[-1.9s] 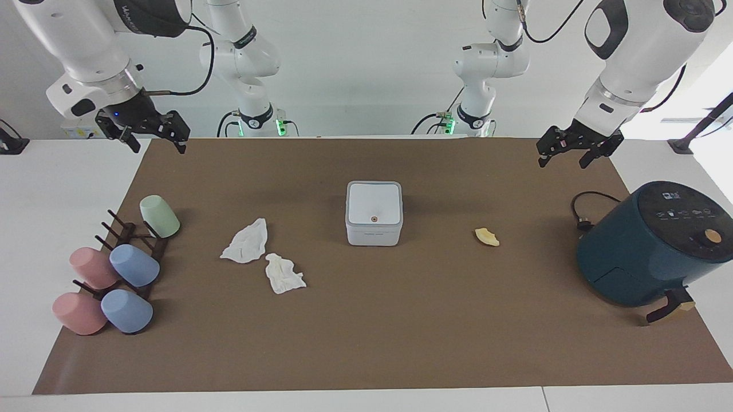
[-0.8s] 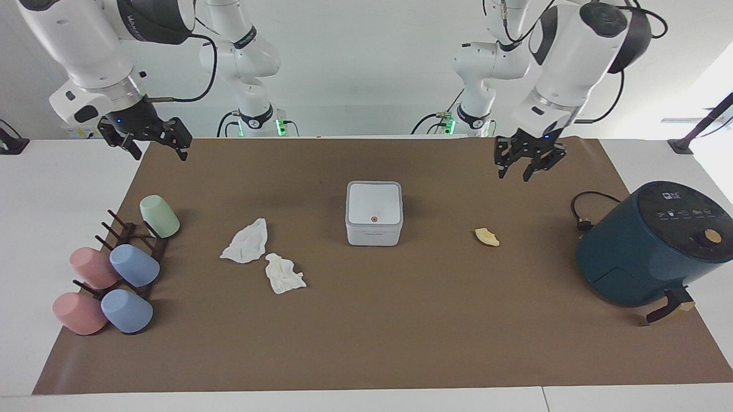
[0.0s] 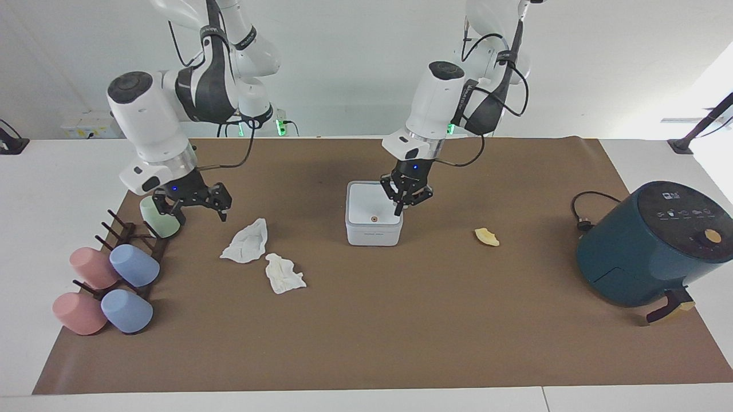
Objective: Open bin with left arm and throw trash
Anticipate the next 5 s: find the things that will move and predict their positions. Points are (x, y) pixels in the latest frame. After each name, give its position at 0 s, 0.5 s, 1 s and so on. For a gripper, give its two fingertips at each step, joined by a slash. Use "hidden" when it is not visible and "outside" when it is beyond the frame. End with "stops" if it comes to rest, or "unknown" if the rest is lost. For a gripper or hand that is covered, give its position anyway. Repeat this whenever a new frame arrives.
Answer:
crumpled white tissue: (246, 243) (246, 243) (246, 243) (246, 243) (245, 245) (243, 246) (241, 246) (242, 237) (312, 214) (355, 203) (365, 201)
robot's left gripper: (397, 215)/(398, 215) (378, 225)/(378, 225) (381, 217)/(381, 218) (427, 188)/(427, 188) (489, 185)/(503, 185) (532, 170)/(569, 169) (534, 180)/(571, 179) (502, 225)/(534, 223) (479, 237)/(509, 235) (479, 240)/(490, 239) (490, 228)/(493, 227)
robot's right gripper: (185, 223)/(223, 220) (224, 244)/(258, 240) (243, 245)/(275, 240) (241, 249)/(273, 243) (232, 250)/(264, 244) (230, 248)/(261, 243) (240, 248)/(251, 246) (243, 236)/(244, 236) (325, 206)/(326, 206) (364, 200)/(364, 201) (368, 197)/(373, 198)

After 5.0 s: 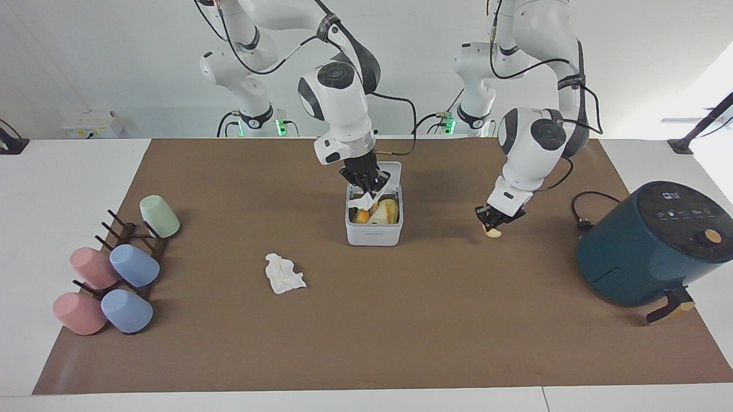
crumpled white tissue: (283, 274) (283, 274) (283, 274) (283, 274) (283, 274) (283, 274) (287, 275) (292, 270) (307, 244) (350, 223) (375, 210)
yellow peel scrap: (491, 230) (500, 207) (478, 202) (414, 206) (382, 213) (378, 214) (376, 213) (374, 214) (374, 214) hidden hidden
robot's left gripper: (489, 230)/(492, 230) (497, 207)/(500, 207) (478, 202)/(481, 202) (410, 202)/(413, 201) (375, 218)/(378, 217) (369, 214)/(372, 213) (373, 201)/(394, 198) (403, 189)/(435, 185) (484, 184)/(518, 184) (537, 166)/(573, 167) (547, 153)/(584, 154)
robot's right gripper: (369, 197)/(373, 198) (356, 191)/(382, 198) (335, 201)/(367, 206) (269, 250)/(306, 242) (271, 278)/(304, 268) (266, 280)/(299, 270) (272, 277)/(296, 270) (287, 269)/(287, 269) (306, 234)/(307, 234) (359, 211)/(360, 212) (389, 204)/(389, 204)

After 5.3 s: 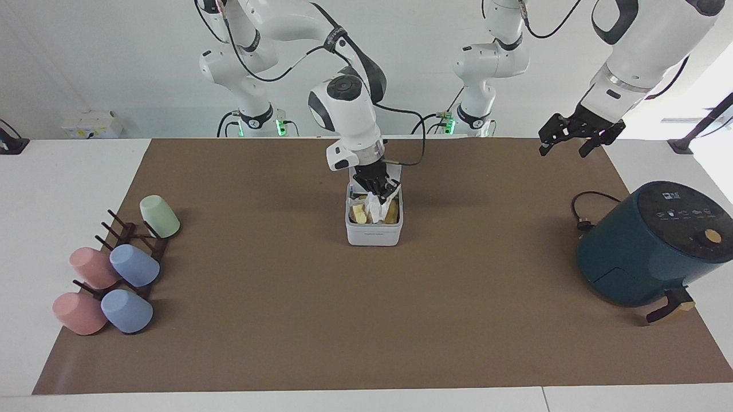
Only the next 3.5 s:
robot's right gripper: (382, 203)/(383, 203) (373, 199)/(390, 205) (343, 193)/(373, 203) (249, 181)/(286, 189) (172, 147)/(212, 153) (169, 148)/(210, 152) (166, 151)/(207, 152) (164, 152)/(205, 153)

